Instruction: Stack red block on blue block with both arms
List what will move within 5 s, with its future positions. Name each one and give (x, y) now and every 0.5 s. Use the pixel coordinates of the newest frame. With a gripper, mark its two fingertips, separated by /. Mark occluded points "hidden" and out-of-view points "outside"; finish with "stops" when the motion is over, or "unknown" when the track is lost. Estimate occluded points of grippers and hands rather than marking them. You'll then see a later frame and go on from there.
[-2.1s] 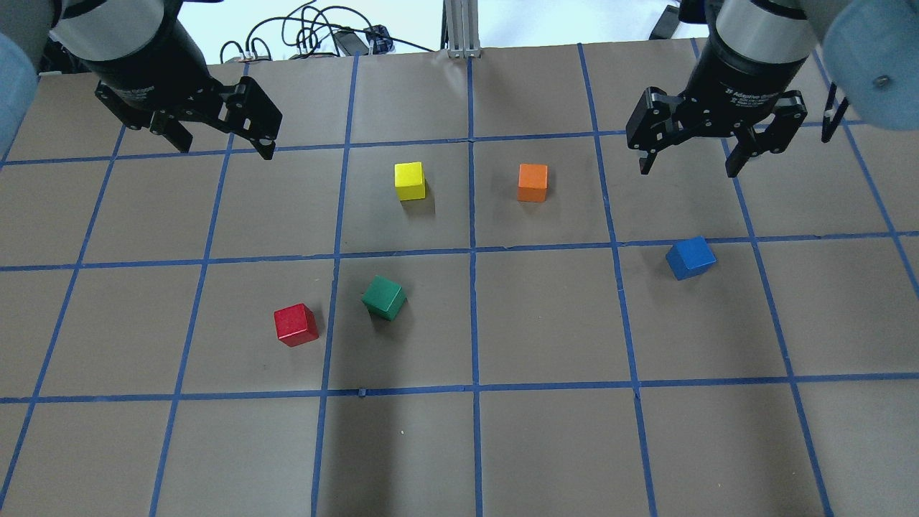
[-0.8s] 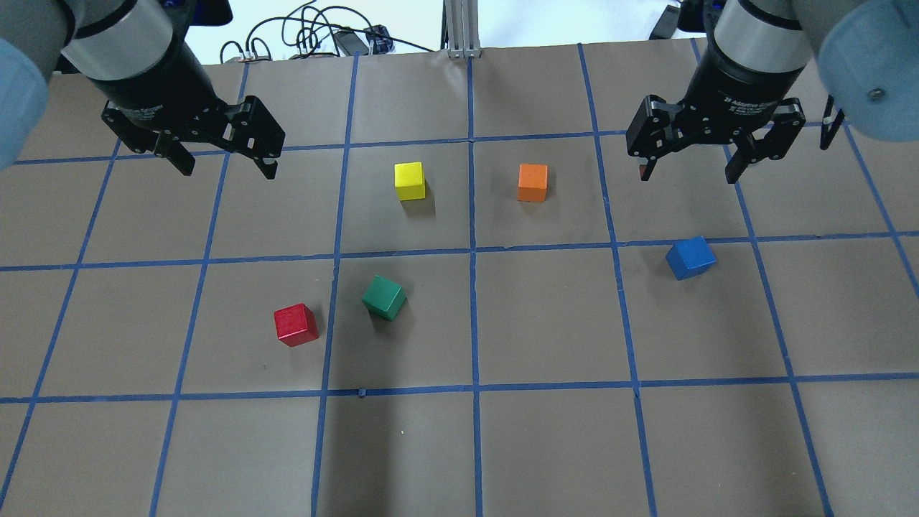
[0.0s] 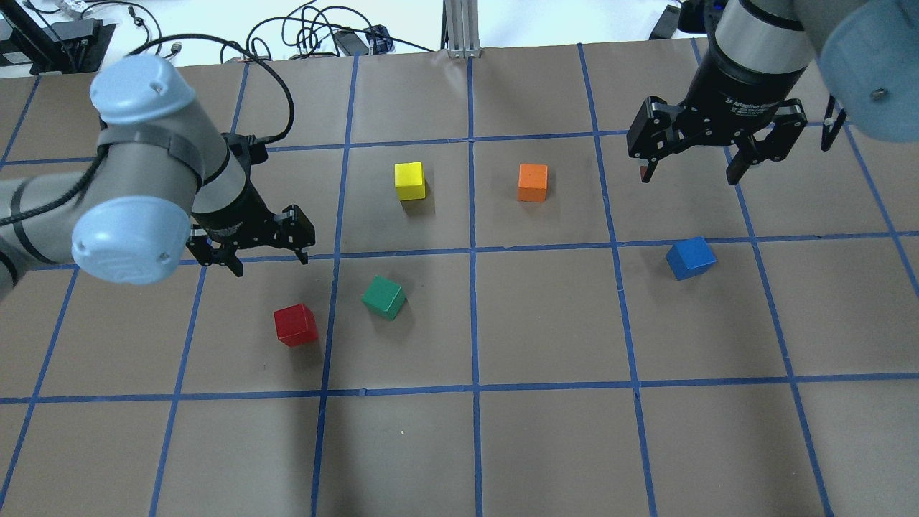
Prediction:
red block: (296, 325) (296, 325) (296, 325) (295, 299) (345, 238) (398, 225) (429, 258) (458, 290) (462, 298) stops
robot's left gripper: (243, 270)/(302, 259) (265, 320)/(318, 308) (277, 333)/(324, 322) (284, 311)/(313, 305) (321, 233)/(352, 229) (420, 226)/(452, 227) (440, 275)/(471, 275) (443, 293)/(474, 291) (440, 285)/(492, 284) (369, 225)/(425, 226) (240, 178)/(308, 177)
robot's right gripper: (647, 176)/(726, 178) (647, 172)/(726, 175) (647, 173)/(726, 175) (648, 175)/(727, 178) (648, 175)/(727, 177) (656, 177)/(736, 178) (664, 181)/(745, 181) (663, 185)/(743, 184) (656, 203)/(733, 203) (647, 200)/(721, 200) (596, 183)/(664, 185)

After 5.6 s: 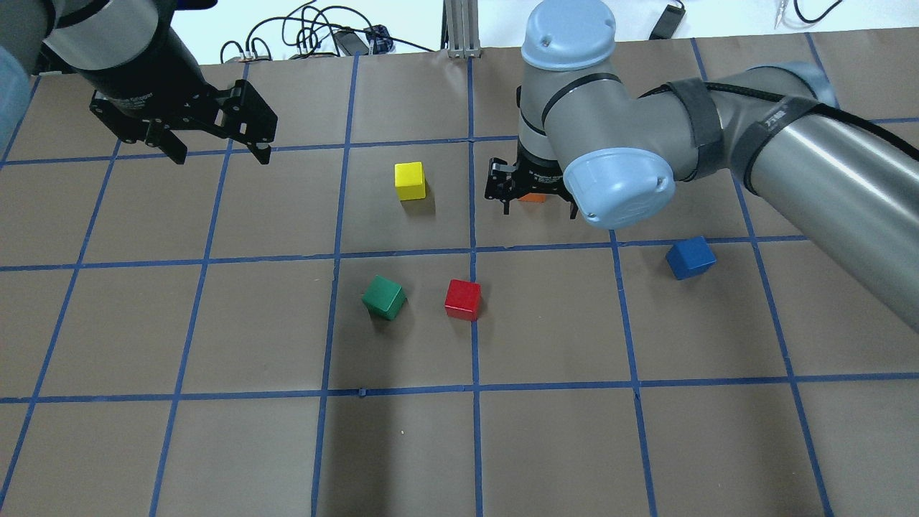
red block: (462, 299) (462, 299) (462, 299) (462, 299) (462, 300) (461, 301) (468, 292) (503, 254) (554, 230) (622, 221) (690, 213)
robot's right gripper: (510, 209)/(570, 213) (468, 228)/(523, 237) (452, 256)/(504, 267) (449, 276)/(500, 287) (440, 286)/(487, 299) (450, 298)/(480, 307) (451, 288)/(480, 297) (471, 248)/(503, 257) (544, 224)/(580, 226) (627, 211)/(661, 207) (679, 214)/(710, 204)

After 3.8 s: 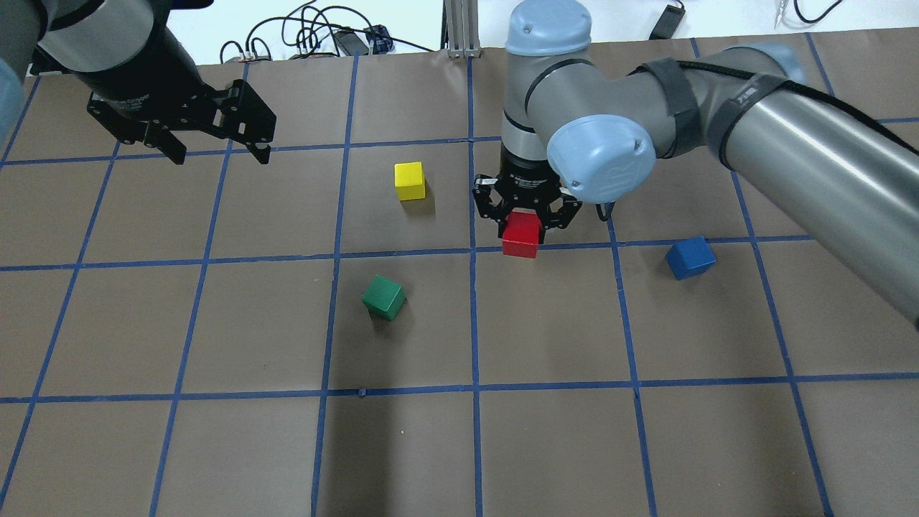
red block: (521, 234) (589, 225) (657, 217) (694, 218) (697, 230) (701, 242) stops
robot's right gripper: (507, 233)/(541, 238) (589, 214)/(625, 213) (660, 215)/(693, 208) (688, 220)/(718, 210) (693, 236)/(723, 226) (692, 242)/(721, 233) (691, 245)/(721, 236) (685, 248)/(729, 235) (691, 220)/(745, 206) (708, 182)/(771, 170) (658, 160)/(732, 151)

